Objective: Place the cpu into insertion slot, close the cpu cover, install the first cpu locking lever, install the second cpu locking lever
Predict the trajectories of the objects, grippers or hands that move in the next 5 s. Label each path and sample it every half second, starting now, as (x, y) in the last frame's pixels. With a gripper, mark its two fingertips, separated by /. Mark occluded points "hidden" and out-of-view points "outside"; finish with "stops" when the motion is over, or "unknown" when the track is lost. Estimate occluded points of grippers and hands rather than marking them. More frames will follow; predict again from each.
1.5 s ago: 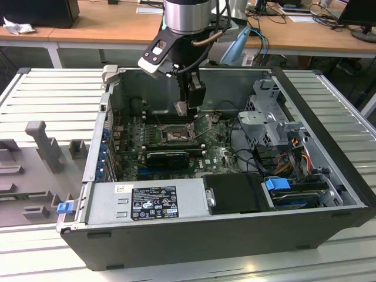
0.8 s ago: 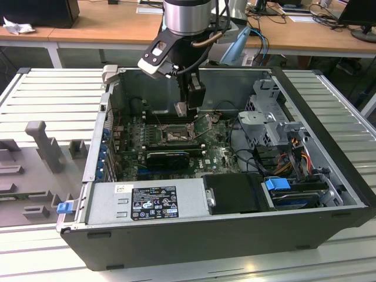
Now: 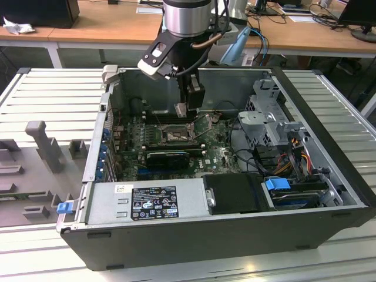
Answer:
square silver CPU: (184, 110) (184, 110) (184, 111) (184, 112) (184, 113) (183, 114) (183, 115) stops
gripper: (191, 117)/(186, 104) (191, 117)/(186, 105) (191, 118)/(186, 106) (190, 119)/(186, 106) (190, 120)/(186, 108) (189, 122)/(185, 109) (189, 123)/(185, 110) stops

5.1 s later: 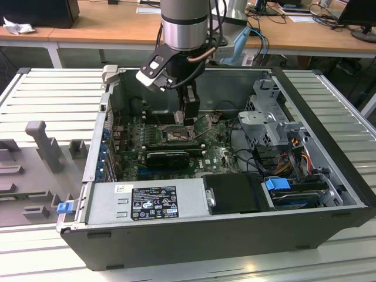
square silver CPU: (183, 118) (182, 119) (182, 120) (181, 122) (180, 124) (179, 126) (179, 127) (179, 128) (178, 130) stops
gripper: (188, 125)/(185, 112) (188, 126)/(184, 113) (187, 127)/(184, 115) (187, 129)/(184, 117) (185, 132)/(182, 120) (184, 134)/(182, 121) (183, 134)/(181, 122) (180, 135)/(179, 123) (179, 137)/(178, 125) (178, 138)/(177, 127) (178, 139)/(176, 128)

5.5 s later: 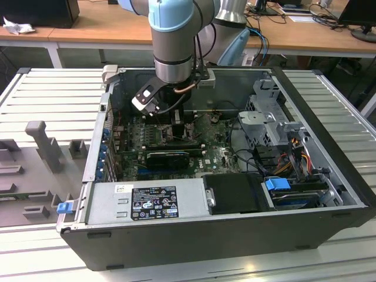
gripper: (178, 141)/(176, 129) (178, 141)/(176, 129) (178, 141)/(176, 127) (178, 137)/(177, 127) (177, 133)/(177, 130) (177, 131)/(177, 130) stops

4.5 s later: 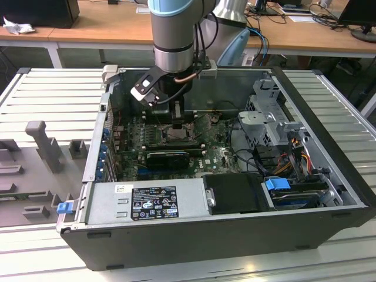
gripper: (177, 129)/(177, 129) (177, 128)/(177, 128) (177, 127)/(177, 127) (178, 126)/(178, 126) (180, 126)/(180, 126) (180, 125)/(180, 125) (180, 123)/(180, 123) (181, 123)/(181, 122) (183, 123)/(183, 122) (184, 120)/(184, 120) (188, 120)/(188, 120)

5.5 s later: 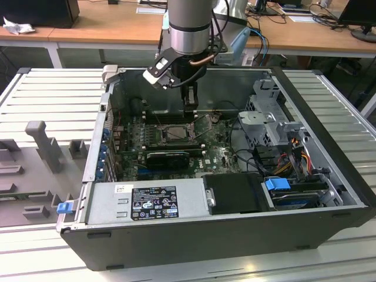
gripper: (188, 118)/(188, 118) (191, 118)/(191, 117) (193, 118)/(193, 117) (195, 118)/(195, 117) (197, 117)/(197, 117) (199, 117)/(199, 117) (201, 117)/(201, 117) (204, 117)/(204, 117) (208, 117)/(208, 117) (210, 119)/(210, 119) (215, 120)/(214, 120)

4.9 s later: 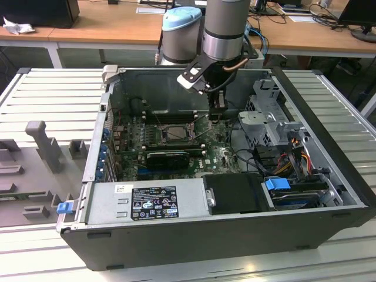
metal CPU socket cover: (201, 126) (201, 126) (201, 125) (200, 125) (199, 124) (198, 124) (197, 124) (196, 123) stops
gripper: (212, 120)/(212, 120) (218, 121)/(218, 121) (217, 123)/(216, 122) (213, 123)/(213, 123) (211, 123)/(211, 123) (210, 123)/(210, 123) (208, 123)/(208, 123) (207, 123)/(207, 123) (205, 123)/(205, 123) stops

